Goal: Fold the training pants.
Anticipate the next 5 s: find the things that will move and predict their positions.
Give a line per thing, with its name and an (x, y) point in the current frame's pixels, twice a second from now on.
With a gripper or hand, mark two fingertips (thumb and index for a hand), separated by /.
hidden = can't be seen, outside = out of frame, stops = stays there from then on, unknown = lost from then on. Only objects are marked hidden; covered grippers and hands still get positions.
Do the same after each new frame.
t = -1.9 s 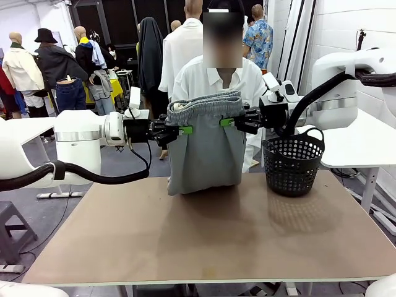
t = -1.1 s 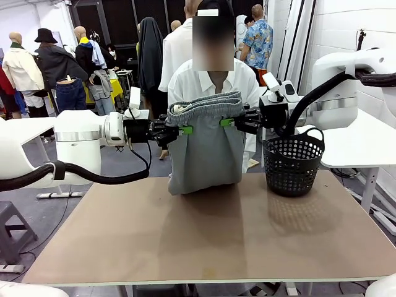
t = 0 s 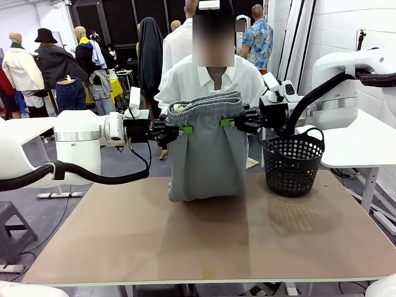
grey training pants: (207, 148) (206, 147) (206, 150) (207, 151) (207, 150) (207, 151) (207, 152) (207, 157) (208, 160) stops
hand on the left: (178, 181)/(173, 187) (176, 179)/(172, 187) outside (187, 98)/(188, 100) (189, 94)/(191, 97) (186, 93)/(189, 98) (181, 93)/(185, 100) (172, 92)/(178, 100) (168, 97)/(173, 103) (174, 97)/(195, 96) (183, 98)/(212, 94)
hand on the right: outside outside outside outside (236, 96)/(239, 100) (235, 92)/(236, 97) (233, 87)/(233, 92) (231, 85)/(232, 92) (225, 91)/(230, 110) (226, 91)/(228, 106) (225, 90)/(226, 104)

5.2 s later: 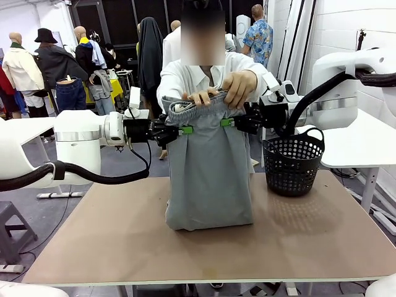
left gripper: (192, 130)/(192, 127) (192, 130)/(192, 128) (192, 130)/(192, 128) (192, 130)/(192, 128) (192, 130)/(192, 127) (192, 130)/(192, 127) (191, 131)/(191, 125) (189, 134)/(188, 118) (186, 135)/(186, 115) (184, 135)/(183, 114) (177, 136)/(176, 116)
right gripper: (220, 123)/(220, 120) (220, 123)/(220, 120) (220, 123)/(220, 120) (220, 123)/(220, 120) (220, 123)/(220, 120) (220, 123)/(220, 120) (221, 124)/(221, 118) (226, 127)/(223, 112) (229, 129)/(226, 109) (231, 129)/(226, 108) (233, 129)/(229, 107)
hand on the left: (187, 99)/(217, 95) (203, 100)/(213, 110) (207, 99)/(211, 112) (207, 98)/(210, 111) (207, 98)/(210, 111) (207, 98)/(210, 111) (207, 98)/(210, 110) (208, 96)/(211, 108) (207, 95)/(210, 107) (206, 97)/(209, 108) (206, 93)/(209, 105)
hand on the right: (224, 89)/(226, 103) (223, 90)/(225, 103) (235, 113)/(237, 123) (249, 141)/(252, 148) (257, 159)/(259, 164) (254, 162)/(256, 167) (253, 163)/(254, 170) stops

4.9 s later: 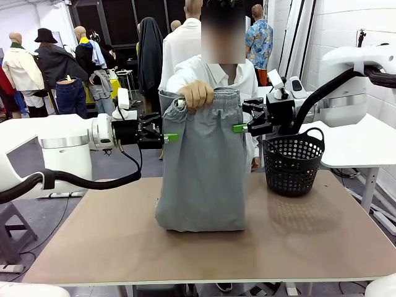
left gripper: (178, 137)/(177, 116) (173, 133)/(170, 113) (173, 130)/(166, 110) (171, 127)/(159, 106) (179, 131)/(169, 110) (178, 128)/(172, 107) (180, 128)/(175, 106) (182, 129)/(178, 108) (185, 131)/(183, 110) (192, 132)/(190, 114) (195, 129)/(193, 116)
right gripper: (233, 129)/(228, 108) (233, 127)/(231, 106) (233, 127)/(231, 106) (232, 125)/(232, 104) (233, 125)/(233, 104) (236, 127)/(234, 106) (241, 129)/(235, 108) (236, 131)/(230, 110) (231, 131)/(226, 111) (223, 130)/(221, 113) (219, 128)/(218, 114)

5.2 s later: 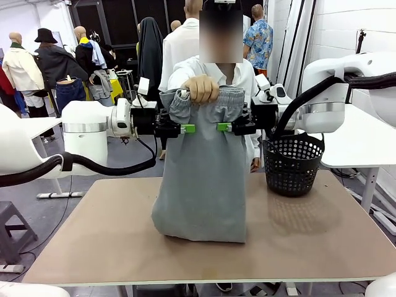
right gripper: (217, 127)/(217, 115) (213, 120)/(213, 114) (213, 118)/(213, 116) (214, 122)/(214, 119) stops
hand on the left: (210, 89)/(212, 101) (208, 88)/(210, 100) (208, 90)/(210, 102) (209, 94)/(211, 106) (209, 93)/(214, 103) (209, 92)/(216, 101) (206, 91)/(217, 95) (204, 93)/(218, 85) outside outside outside

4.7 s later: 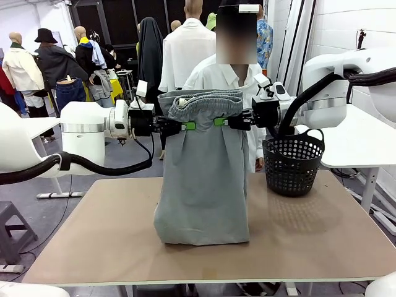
grey training pants: (202, 168) (202, 168) (201, 165) (199, 145) (198, 143) (199, 145) (199, 143) (200, 141) (200, 141) (199, 149) (198, 159)
black perforated basket: (293, 164) (293, 164) (293, 164) (293, 164) (293, 155) (301, 124) (309, 122) (317, 120) (324, 119) stops
left gripper: (196, 126)/(195, 123) (196, 126)/(195, 123) (193, 123)/(192, 120) (192, 106)/(191, 103) (191, 103)/(191, 101) (192, 104)/(191, 101) (193, 104)/(192, 101) (194, 104)/(193, 101) (194, 106)/(193, 103) (192, 118)/(191, 115) (190, 131)/(190, 129)
right gripper: (214, 121)/(214, 119) (214, 121)/(214, 119) (212, 119)/(212, 116) (209, 103)/(209, 100) (208, 101)/(208, 98) (209, 101)/(209, 98) (208, 101)/(208, 99) (207, 101)/(207, 99) (206, 103)/(206, 101) (205, 113)/(205, 110) (204, 126)/(204, 124)
hand on the left: outside outside outside (266, 140)/(266, 155) (271, 132)/(273, 146) (299, 110)/(304, 118) (310, 109)/(317, 116) (322, 109)/(329, 114) (327, 113)/(334, 117) (306, 132)/(309, 139) (293, 144)/(295, 152)
hand on the right: (257, 165)/(256, 171) (257, 163)/(254, 170) (267, 153)/(266, 160) (309, 131)/(321, 137) (299, 124)/(311, 129) (291, 105)/(302, 106) (297, 102)/(307, 103) (304, 99)/(313, 100) (309, 97)/(317, 97) outside outside

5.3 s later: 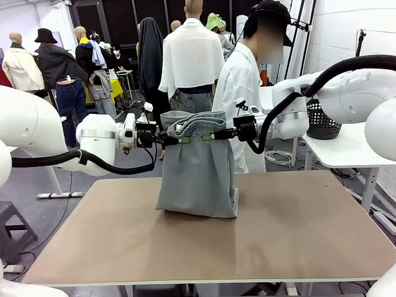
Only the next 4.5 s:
grey training pants: (197, 166) (197, 173) (196, 180) (195, 188) (195, 201) (195, 206) stops
left gripper: (190, 140)/(189, 138) (189, 149)/(188, 147) (187, 158)/(187, 156) (186, 169)/(186, 166) (186, 186)/(185, 183) (186, 192)/(185, 189) (187, 191)/(186, 188) (188, 189)/(187, 188) (190, 187)/(190, 189) (191, 187)/(190, 189)
right gripper: (202, 138)/(202, 135) (201, 147)/(201, 144) (201, 156)/(201, 153) (200, 167)/(200, 164) (200, 186)/(200, 184) (200, 194)/(200, 191) (201, 193)/(201, 190) (204, 191)/(204, 190) (207, 187)/(207, 189) (207, 187)/(207, 189)

